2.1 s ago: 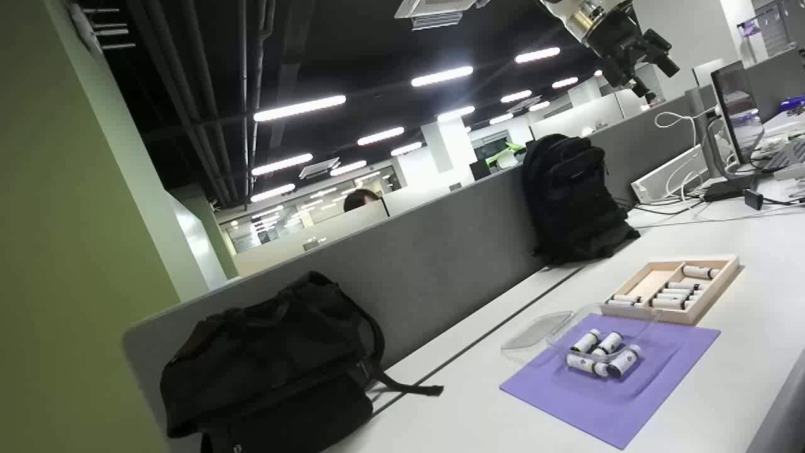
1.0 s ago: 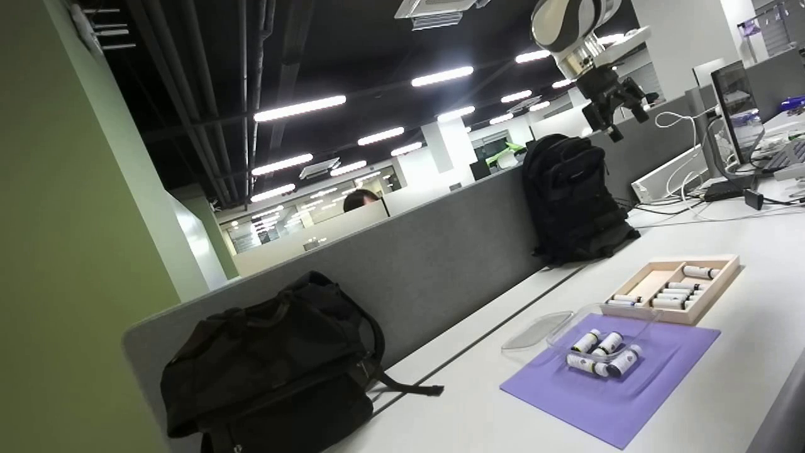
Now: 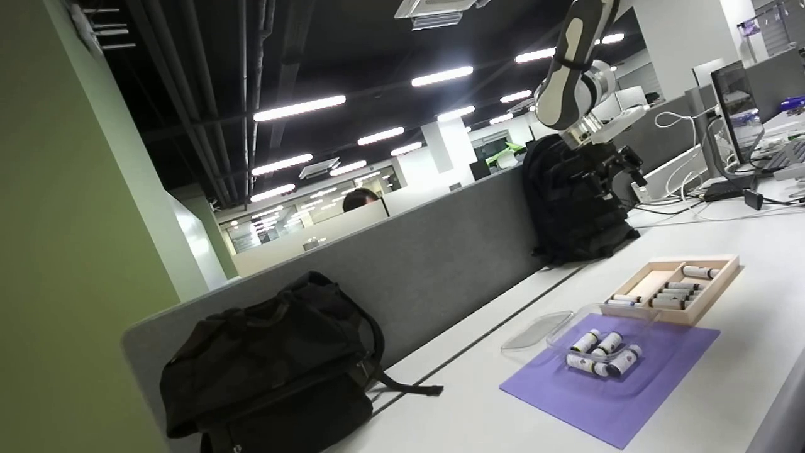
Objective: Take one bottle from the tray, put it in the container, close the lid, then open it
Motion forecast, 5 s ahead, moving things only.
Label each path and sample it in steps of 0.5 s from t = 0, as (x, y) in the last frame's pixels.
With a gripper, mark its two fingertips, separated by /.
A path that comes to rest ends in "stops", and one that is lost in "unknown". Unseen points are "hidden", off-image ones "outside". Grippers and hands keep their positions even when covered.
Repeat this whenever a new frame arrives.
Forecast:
small white-labelled bottle: (626, 299) (626, 299) (626, 299) (626, 299) (626, 299) (626, 299) (626, 299) (626, 299) (627, 299) (632, 296) (619, 284)
gripper: (641, 186)/(619, 204) (638, 235)/(616, 252) (643, 254)/(623, 272) (642, 255)/(625, 273) (644, 255)/(627, 273) (642, 266)/(626, 285) (643, 278)/(628, 297) (642, 284)/(626, 301) (646, 288)/(629, 303) (645, 293)/(636, 301) (642, 285)/(634, 292)

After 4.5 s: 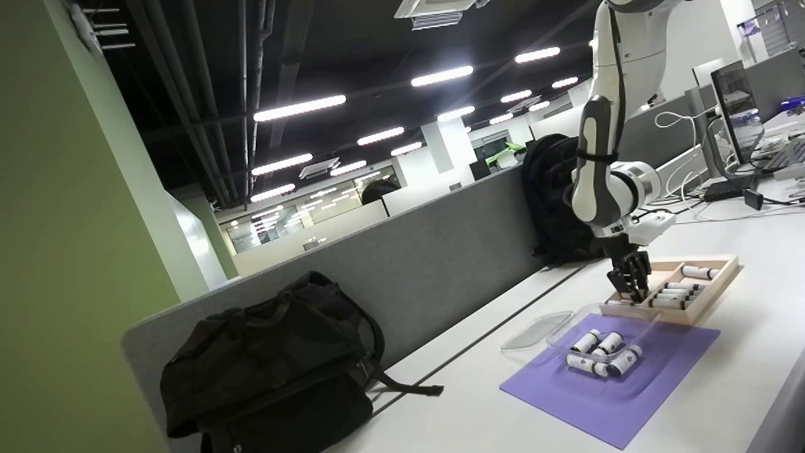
small white-labelled bottle: (633, 296) (619, 283) (603, 279) (597, 288) (608, 311) (611, 338) (619, 344) stops
gripper: (645, 293)/(636, 301) (640, 283)/(633, 291) (601, 273)/(594, 281) (606, 289)/(599, 297) (615, 305)/(609, 312) (613, 303)/(598, 312) (597, 264)/(577, 269) (597, 264)/(576, 268) (584, 259)/(565, 262) (562, 259)/(543, 256) (561, 267)/(540, 263)

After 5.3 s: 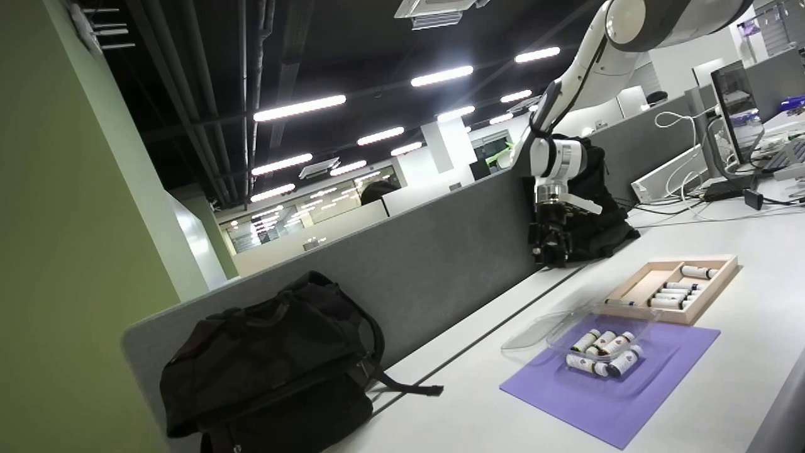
clear plastic container lid: (537, 332) (537, 332) (537, 332) (537, 332) (537, 332) (537, 332) (537, 332) (536, 333) (533, 329) (526, 314) (533, 302)
gripper: (561, 268)/(541, 263) (570, 282)/(551, 279) (572, 300)/(552, 292) (568, 308)/(548, 296) (558, 314)/(539, 299) (553, 318)/(534, 302) (552, 319)/(532, 302) (549, 322)/(528, 303) (541, 320)/(521, 298) (533, 305)/(515, 279) (528, 281)/(508, 254)

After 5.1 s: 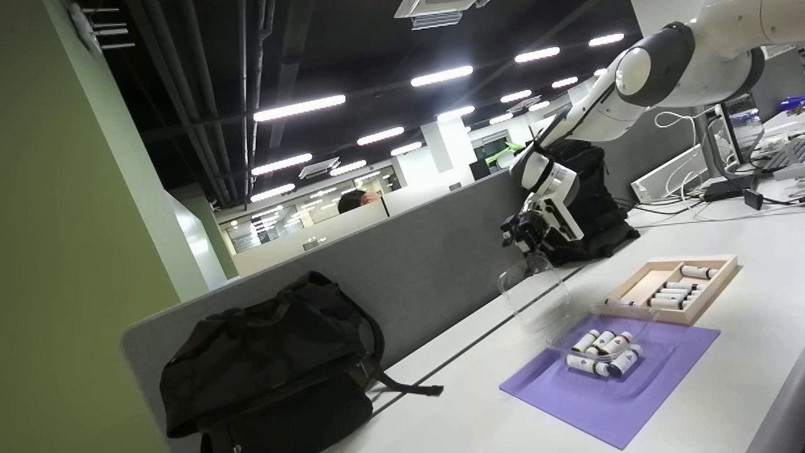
clear plastic container lid: (535, 298) (556, 298) (600, 326) stops
gripper: (528, 276)/(508, 248) (551, 279)/(523, 251) (596, 288)/(557, 264) (596, 281)/(564, 267) (570, 247)/(551, 242) (550, 218)/(532, 216) (551, 220)/(534, 219) (585, 236)/(573, 231) (609, 250)/(596, 242) (627, 276)/(610, 266) (633, 288)/(617, 275)

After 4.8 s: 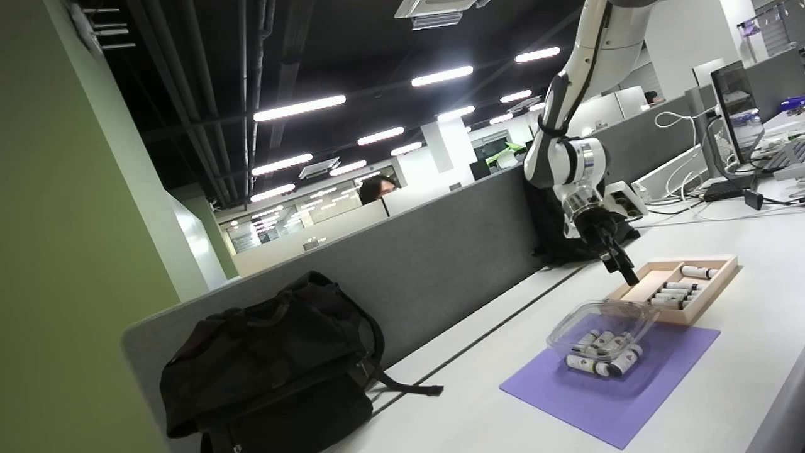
gripper: (633, 284)/(616, 271) (630, 293)/(616, 278) (630, 297)/(617, 277) (631, 298)/(617, 279) (630, 298)/(612, 281) (631, 298)/(612, 281) (632, 298)/(614, 281) (633, 299)/(615, 282) (635, 303)/(616, 285) stops

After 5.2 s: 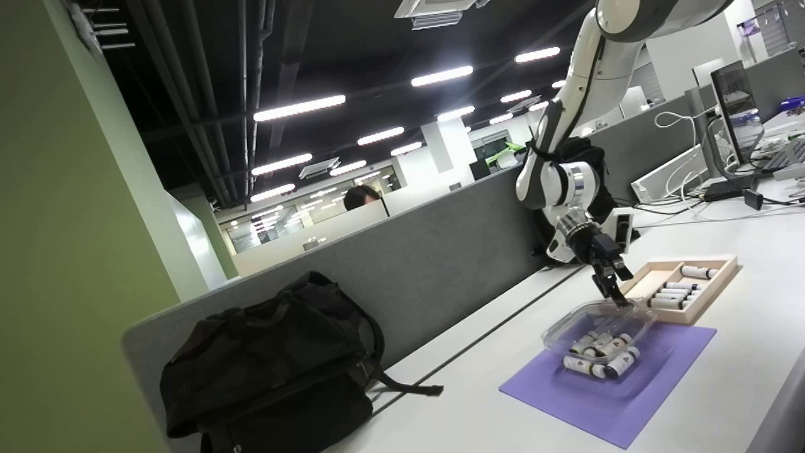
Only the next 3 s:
clear plastic container lid: (597, 327) (579, 314) (561, 306) (543, 305) (530, 311) (525, 327) (521, 344)
gripper: (624, 306)/(629, 281) (613, 302)/(629, 277) (601, 296)/(626, 274) (584, 292)/(612, 277) (561, 289)/(590, 280) (543, 280)/(572, 274) (533, 265)/(555, 260)

